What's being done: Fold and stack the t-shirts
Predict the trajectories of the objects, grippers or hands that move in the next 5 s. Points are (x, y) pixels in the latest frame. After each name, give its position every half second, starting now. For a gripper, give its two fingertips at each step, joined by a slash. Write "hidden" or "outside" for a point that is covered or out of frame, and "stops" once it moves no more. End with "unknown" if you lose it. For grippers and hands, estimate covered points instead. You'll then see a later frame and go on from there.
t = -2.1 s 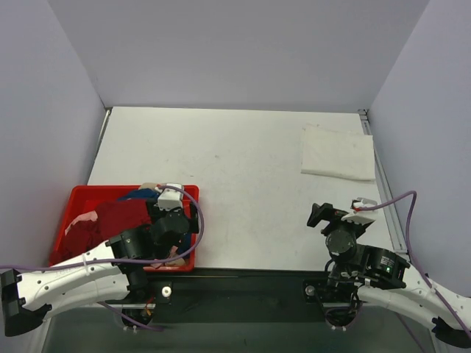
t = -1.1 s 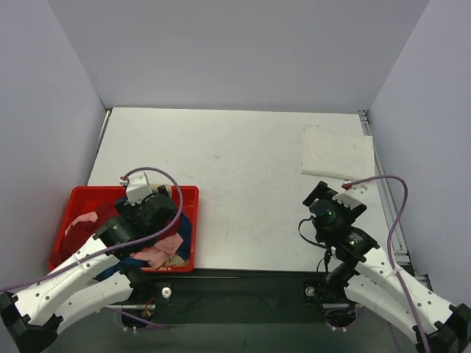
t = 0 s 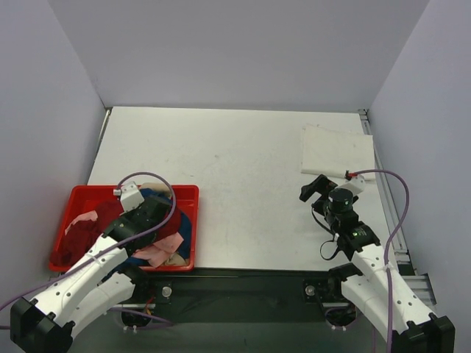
dark red t-shirt: (114, 227) (167, 209) (220, 191) (262, 179) (251, 192) (253, 196) (254, 194) (260, 196) (278, 200) (282, 206) (285, 203)
robot's left gripper: (146, 222)/(146, 222) (155, 182)/(155, 182) (231, 141)/(231, 141) (257, 155)/(257, 155) (249, 177)/(249, 177) (264, 170)/(279, 176) (219, 181)/(238, 186) (209, 194)/(228, 198) (214, 199)/(233, 204) (231, 212)/(248, 218) (261, 206)/(261, 206)
robot's right gripper: (304, 187)/(326, 200) (302, 188)/(324, 200) (306, 185)/(328, 197) (308, 189)/(331, 201) (293, 201)/(314, 209) (284, 208)/(305, 214) (274, 213)/(293, 217) (271, 204)/(273, 204) (311, 182)/(313, 182) (314, 198)/(316, 199) (314, 189)/(317, 189)

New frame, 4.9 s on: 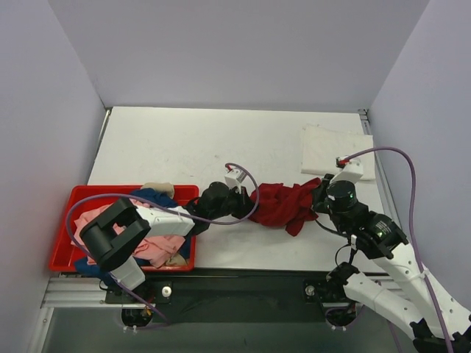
dark red t-shirt: (286, 204) (281, 197) (274, 199) (286, 209) (288, 211) (288, 211) (288, 211) (288, 211) (288, 211) (288, 211) (285, 206)
robot's left gripper: (260, 208)/(260, 208) (241, 170)/(241, 170) (226, 155)/(226, 155) (252, 202)/(270, 210) (216, 199)/(232, 202) (211, 207)/(225, 210) (218, 217)/(230, 219) (218, 221)/(228, 223) (221, 222)/(229, 223) (228, 221)/(228, 221) (222, 186)/(222, 186)
robot's right gripper: (314, 190)/(316, 190) (329, 177)/(331, 177) (354, 177)/(357, 177) (354, 190)/(376, 202) (279, 189)/(296, 190) (245, 164)/(260, 163) (252, 160)/(265, 160) (250, 163)/(262, 164) (254, 166)/(259, 166) (260, 170)/(261, 170) (290, 136)/(292, 136)

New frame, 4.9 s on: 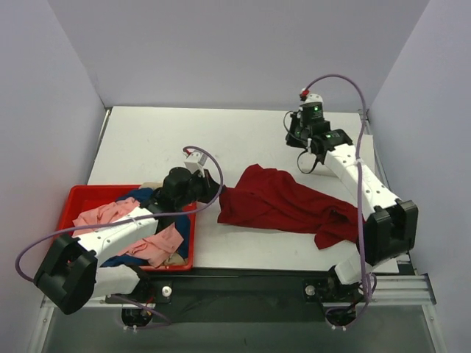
robot's left gripper: (224, 188)/(224, 188) (208, 195)/(223, 197) (212, 216)/(223, 218) (212, 221)/(223, 223) (210, 227)/(221, 229) (211, 227)/(223, 230) (211, 226)/(224, 229) (215, 220)/(226, 222) (221, 222)/(221, 222) (216, 226)/(216, 226) (214, 228)/(214, 228)
robot's right gripper: (286, 139)/(288, 139) (284, 164)/(285, 164) (277, 171)/(279, 171) (276, 174)/(277, 174) (272, 195)/(273, 195) (284, 199)/(285, 200) (291, 199)/(293, 199) (292, 199)/(294, 200) (292, 201)/(294, 201) (271, 163)/(281, 164) (250, 174)/(260, 174)

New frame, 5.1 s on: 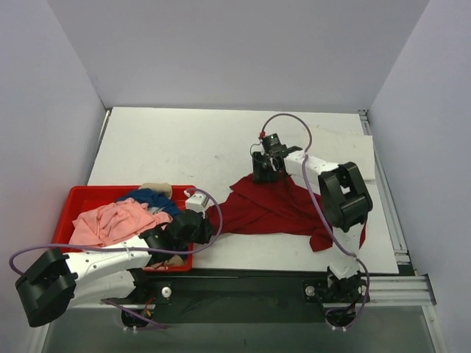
dark red t-shirt: (284, 210) (282, 220) (281, 217) (281, 217) (281, 216) (281, 215) (282, 213) (286, 200) (282, 190) (259, 207) (251, 224)
robot's left gripper: (214, 229)/(214, 229) (210, 231)/(210, 231) (210, 233)/(210, 233) (211, 233)/(211, 233) (211, 233)/(211, 233) (211, 234)/(211, 234) (213, 227)/(213, 227) (208, 175)/(208, 175) (170, 156)/(170, 156) (173, 184)/(173, 184) (179, 202)/(179, 202)
robot's right gripper: (254, 180)/(263, 180) (257, 194)/(269, 193) (254, 180)/(267, 179) (253, 177)/(265, 176) (255, 172)/(267, 171) (258, 171)/(263, 170) (263, 172)/(265, 171) (310, 128)/(312, 128) (380, 139)/(383, 139) (326, 171)/(339, 174) (262, 194)/(278, 193)

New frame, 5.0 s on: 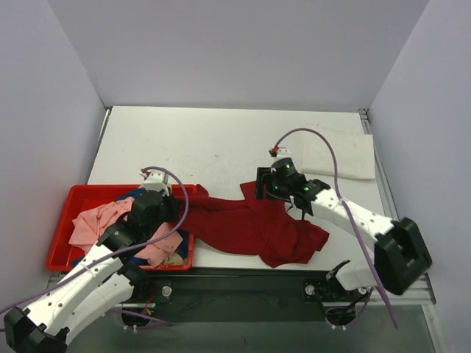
dark red t-shirt: (251, 225) (251, 225) (251, 225) (251, 224) (250, 219) (249, 167) (246, 118) (249, 137) (254, 162) (255, 129) (254, 118)
robot's left gripper: (179, 202)/(179, 202) (180, 204)/(180, 204) (181, 204)/(181, 204) (182, 205)/(182, 205) (191, 182)/(191, 182) (190, 109)/(190, 109) (167, 57)/(167, 57) (130, 71)/(130, 71) (153, 75)/(153, 75) (151, 92)/(151, 92) (108, 79)/(108, 79)
robot's right gripper: (256, 192)/(271, 191) (232, 181)/(244, 179) (236, 186)/(248, 184) (244, 183)/(245, 183) (268, 159)/(270, 159) (307, 103)/(309, 104) (343, 58)/(346, 59) (418, 82)/(421, 82) (375, 37)/(378, 37) (372, 48)/(375, 48) outside

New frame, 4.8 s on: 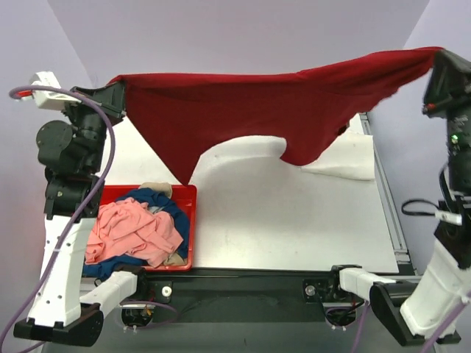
dark red t-shirt: (255, 107) (252, 141) (244, 179) (240, 196) (240, 197) (240, 197) (242, 194) (245, 190) stops
robot's left gripper: (121, 81)/(121, 81) (107, 72)/(107, 72) (173, 78)/(184, 70) (182, 120)/(199, 109) (189, 153)/(206, 142) (189, 168)/(207, 158) (193, 159)/(210, 149) (202, 149)/(217, 140) (201, 142)/(218, 134) (186, 169)/(205, 163) (187, 161)/(206, 155)
robot's right gripper: (441, 48)/(446, 48) outside (343, 58)/(348, 59) (305, 129)/(330, 134) (270, 165)/(292, 170) (265, 182)/(286, 187) (273, 170)/(293, 179) (280, 163)/(300, 172) (271, 161)/(291, 167) (262, 175)/(283, 181) (272, 171)/(292, 180)

